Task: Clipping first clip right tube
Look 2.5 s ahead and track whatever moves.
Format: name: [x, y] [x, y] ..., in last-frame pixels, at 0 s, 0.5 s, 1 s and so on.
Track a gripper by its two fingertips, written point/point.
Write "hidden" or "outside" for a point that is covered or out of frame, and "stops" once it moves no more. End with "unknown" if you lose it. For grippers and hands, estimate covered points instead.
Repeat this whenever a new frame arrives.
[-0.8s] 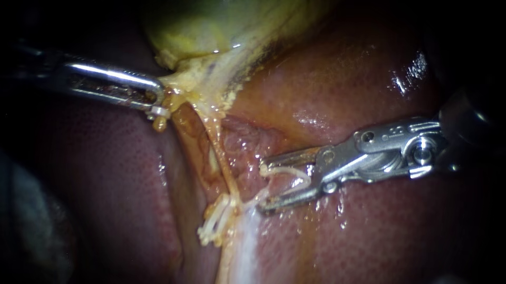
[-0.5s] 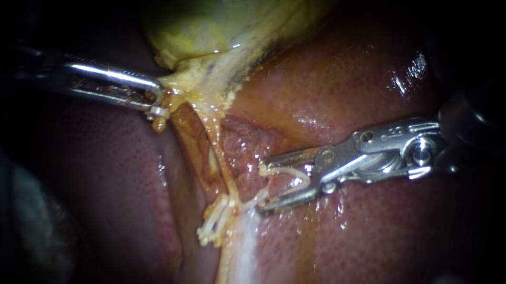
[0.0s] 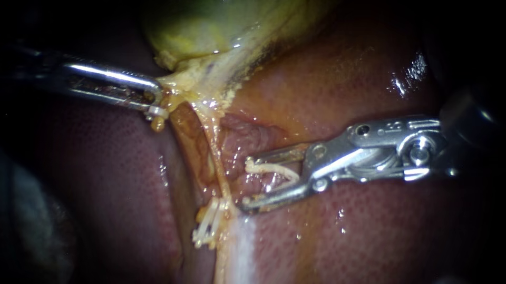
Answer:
white surgical clip: [268, 181] [238, 174] [227, 191] [216, 207] [206, 208] [201, 208]
thin orange tissue tube: [218, 163] [218, 163] [215, 164] [212, 166] [207, 168] [205, 170]
right gripper: [247, 162]/[240, 206] [222, 155]/[208, 195] [207, 172]/[196, 213] [192, 190]/[183, 232] [182, 199]/[178, 223] [176, 204]/[174, 217]

